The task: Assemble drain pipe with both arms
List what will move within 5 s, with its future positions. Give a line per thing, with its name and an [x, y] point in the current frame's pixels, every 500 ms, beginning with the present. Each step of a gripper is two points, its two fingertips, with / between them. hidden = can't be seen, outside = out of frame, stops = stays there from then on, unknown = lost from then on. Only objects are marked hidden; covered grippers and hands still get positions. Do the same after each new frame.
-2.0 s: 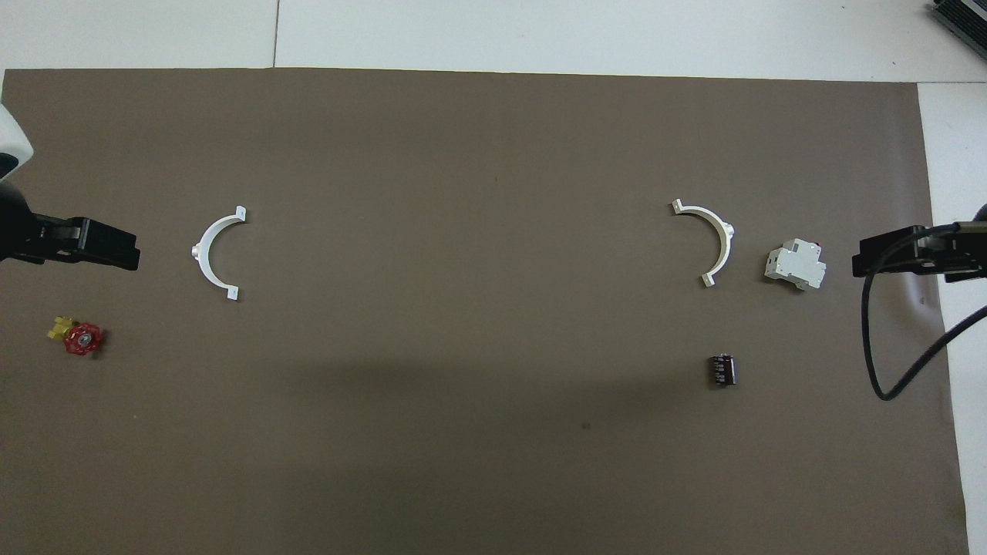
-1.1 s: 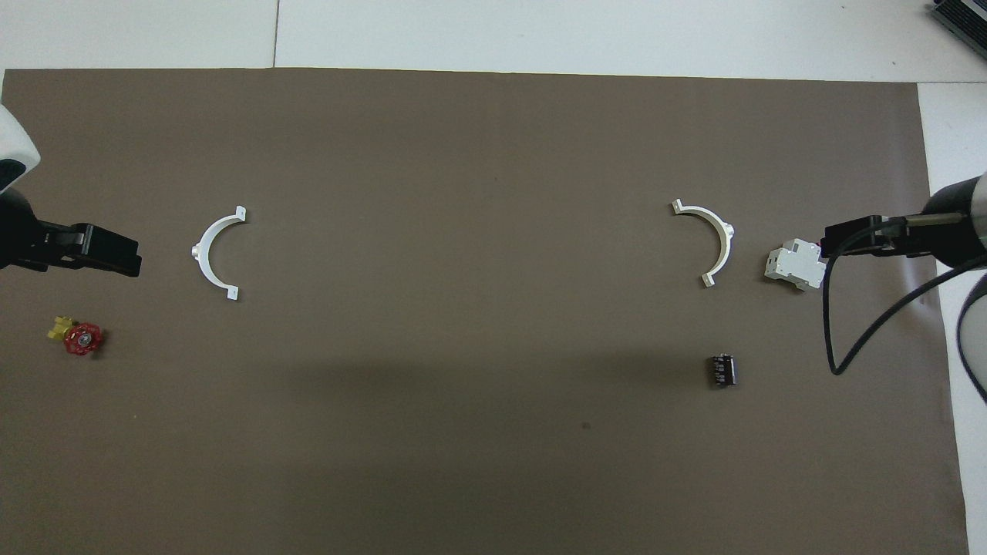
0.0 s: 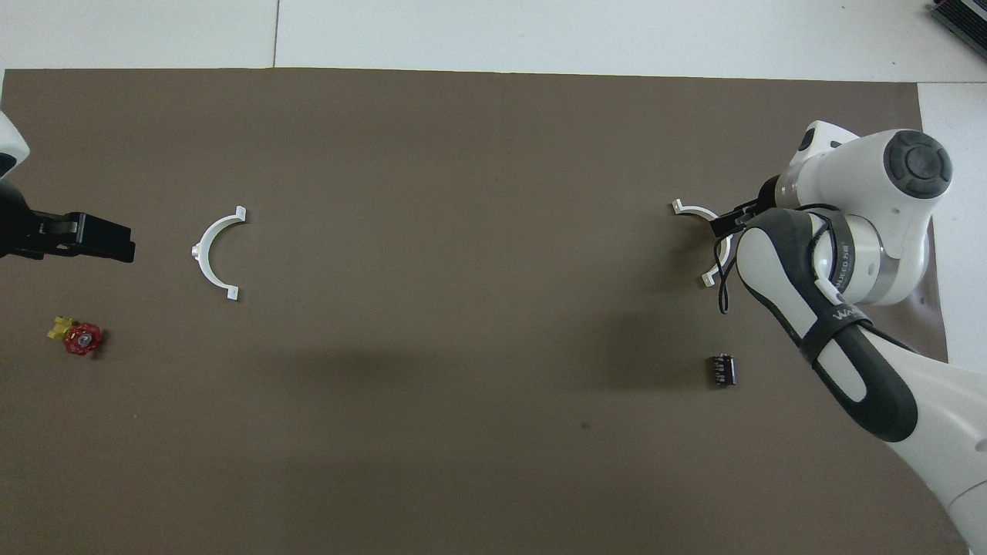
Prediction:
white half-ring pipe clamp: [219, 253] [219, 253] [219, 253] [219, 253] [219, 253] [219, 253] [224, 251] [251, 239] [373, 260] [433, 287] [443, 287]
white half-ring pipe clamp: [705, 242] [705, 242] [709, 241] [664, 233] [567, 257] [505, 279] [491, 290] stops
robot's left gripper: [124, 250]/[38, 249] [131, 259]/[47, 257] [128, 259]/[45, 258] [152, 247]/[82, 248] [194, 252]/[143, 255] [217, 248]/[176, 251] [206, 250]/[192, 250] [229, 238]/[217, 238] [360, 259]/[348, 260] [417, 289]/[405, 290] [428, 288]/[417, 289]
robot's right gripper: [766, 202]/[718, 224] [750, 213]/[720, 230] [734, 221]/[724, 227] [697, 219]/[686, 223] [586, 253]/[573, 254] [530, 273]/[518, 274] [515, 284]/[503, 285] [517, 284]/[502, 286] [570, 253]/[513, 252] [729, 224]/[661, 217] [913, 249]/[832, 235]

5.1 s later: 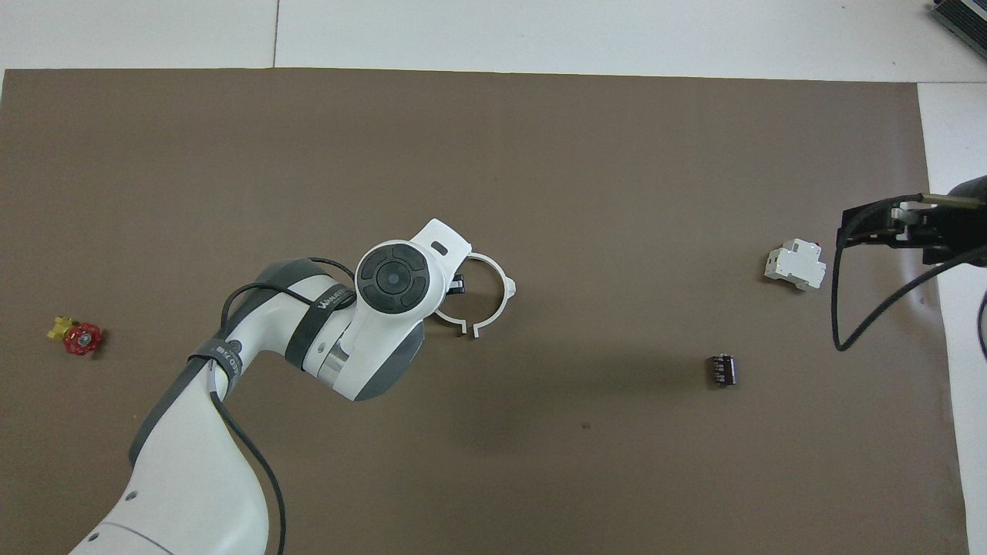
robot's left gripper: [429, 288]/[417, 289] [433, 289]/[422, 290] [437, 292]/[426, 293] [438, 293]/[427, 294] [438, 293]/[427, 294] [439, 292]/[427, 294] [448, 275]/[402, 282] [378, 256]/[315, 261] [249, 265]/[182, 262] [126, 252]/[44, 251] [81, 245]/outside
robot's right gripper: [927, 252]/[844, 237] [985, 263]/[895, 247] [967, 259]/[877, 254] [951, 261]/[862, 258] stops

